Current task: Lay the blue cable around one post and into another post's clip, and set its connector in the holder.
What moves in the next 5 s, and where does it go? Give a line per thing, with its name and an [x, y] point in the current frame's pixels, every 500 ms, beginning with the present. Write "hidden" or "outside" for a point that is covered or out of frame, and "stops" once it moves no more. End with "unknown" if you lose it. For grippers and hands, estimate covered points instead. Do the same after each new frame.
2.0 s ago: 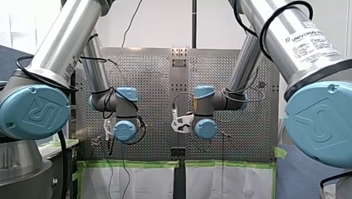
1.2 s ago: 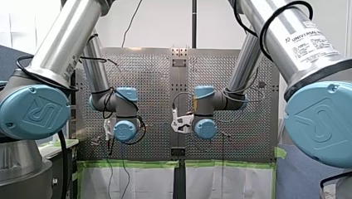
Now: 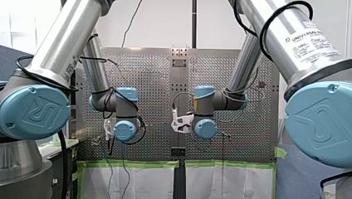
robot's right gripper: [191, 118] [191, 118] [191, 118] [191, 118] [191, 118] [191, 118] [191, 118] [191, 118] [184, 124] [184, 132] [184, 132]

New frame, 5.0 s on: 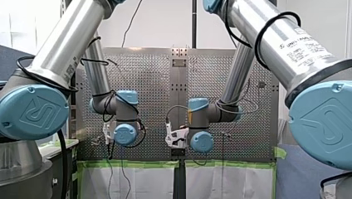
blue cable: [133, 147] [134, 146] [132, 140] [129, 134] [126, 127] [122, 121] [116, 114] [111, 111] [108, 109] [104, 107] [103, 108]
robot's left gripper: [137, 124] [138, 121] [141, 109] [134, 100] [129, 84] [121, 69] [113, 53] [109, 47] [104, 43] [99, 42] [98, 43]
robot's right gripper: [184, 132] [186, 131] [190, 120] [186, 102] [180, 76] [175, 65] [170, 54] [166, 51] [160, 52] [157, 46] [154, 48]

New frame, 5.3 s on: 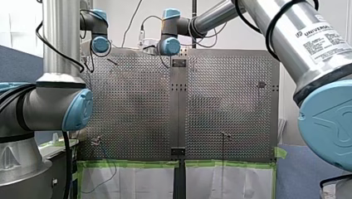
blue cable: [102, 109] [101, 111] [101, 113] [102, 115] [103, 117] [106, 117] [108, 117] [111, 114] [115, 112] [120, 110] [125, 107]
robot's left gripper: [97, 44] [93, 51] [97, 59] [96, 63] [98, 68] [101, 69] [103, 68] [105, 74] [106, 76] [105, 79] [106, 79]
robot's right gripper: [150, 49] [148, 49] [147, 50] [149, 56] [152, 61] [161, 66] [171, 70] [181, 78] [190, 87] [202, 94] [221, 91]

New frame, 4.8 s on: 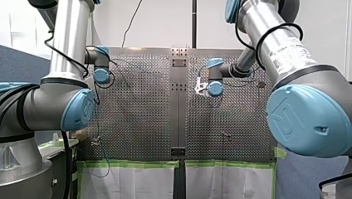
blue cable: [123, 108] [129, 106] [134, 104] [140, 103] [143, 105] [146, 107] [148, 109] [149, 110] [149, 112] stops
robot's left gripper: [106, 79] [107, 79] [107, 79] [108, 79] [108, 79] [108, 79] [110, 79] [111, 79] [112, 79] [115, 80] [115, 84]
robot's right gripper: [213, 90] [230, 95] [246, 101] [255, 114] [267, 127] [276, 142] [280, 152] [277, 158] [272, 160] [266, 147] [261, 145]

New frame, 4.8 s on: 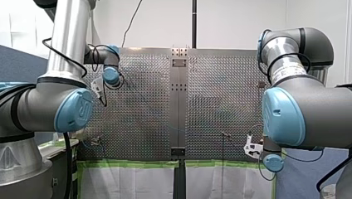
robot's left gripper: [116, 82] [114, 85] [117, 81] [109, 70] [104, 71] [102, 69] [101, 64] [101, 69] [101, 72] [102, 66] [99, 62]
robot's right gripper: [263, 145] [261, 146] [260, 146] [259, 147] [259, 147] [258, 146] [258, 146] [257, 147] [255, 146] [254, 146] [252, 146]

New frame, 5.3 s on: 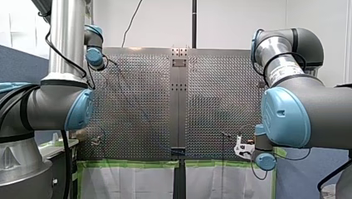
blue cable: [142, 117] [142, 118] [142, 118] [142, 118] [142, 119] [142, 120] [142, 120] [143, 120] [143, 121] [142, 123] [142, 124]
robot's left gripper: [100, 66] [99, 70] [101, 65] [101, 65] [104, 71] [106, 74] [107, 80] [111, 88] [113, 92] [114, 101] [115, 102]
robot's right gripper: [251, 146] [249, 145] [247, 145] [246, 145] [246, 145] [246, 145] [245, 145] [244, 145] stops

